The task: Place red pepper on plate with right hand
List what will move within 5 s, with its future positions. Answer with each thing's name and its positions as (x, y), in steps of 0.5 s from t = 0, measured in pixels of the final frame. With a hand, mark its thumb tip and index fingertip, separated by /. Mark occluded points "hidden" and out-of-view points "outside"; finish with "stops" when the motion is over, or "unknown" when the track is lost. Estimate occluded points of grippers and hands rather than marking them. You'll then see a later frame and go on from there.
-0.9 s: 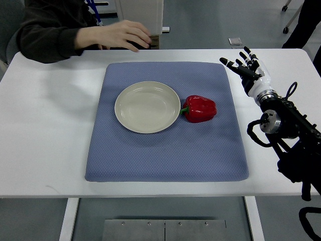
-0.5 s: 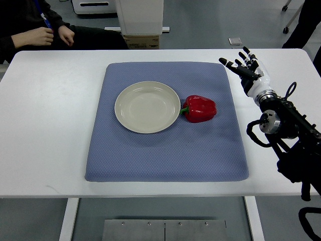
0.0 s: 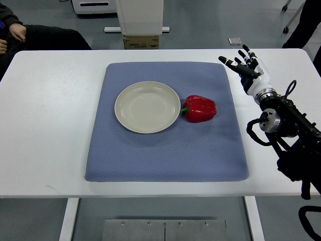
red bell pepper: (199, 109) (199, 109) (199, 109) (199, 109) (199, 109) (199, 109) (199, 109) (199, 109) (199, 109) (201, 108) (196, 88)
robot hand: (219, 58)/(244, 46) (222, 59)/(246, 46) (226, 58)/(250, 46) (228, 60)/(252, 48) (226, 65)/(247, 49) (215, 79)/(227, 52) (208, 98)/(208, 66) (201, 117)/(190, 81) (200, 125)/(186, 93) (201, 120)/(190, 94) (196, 100)/(186, 74)

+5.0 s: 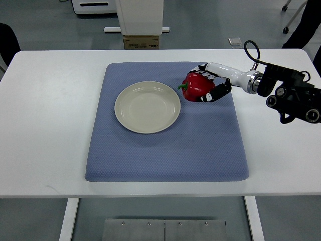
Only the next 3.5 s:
red bell pepper: (198, 87) (154, 93) (144, 98) (146, 100) (148, 101) stops
robot hand: (198, 99)/(188, 73) (154, 106)/(145, 78) (143, 110)/(134, 83) (144, 107)/(138, 76) (147, 103)/(142, 65) (157, 93)/(157, 54) (193, 64)/(211, 39) (219, 46)/(243, 35)

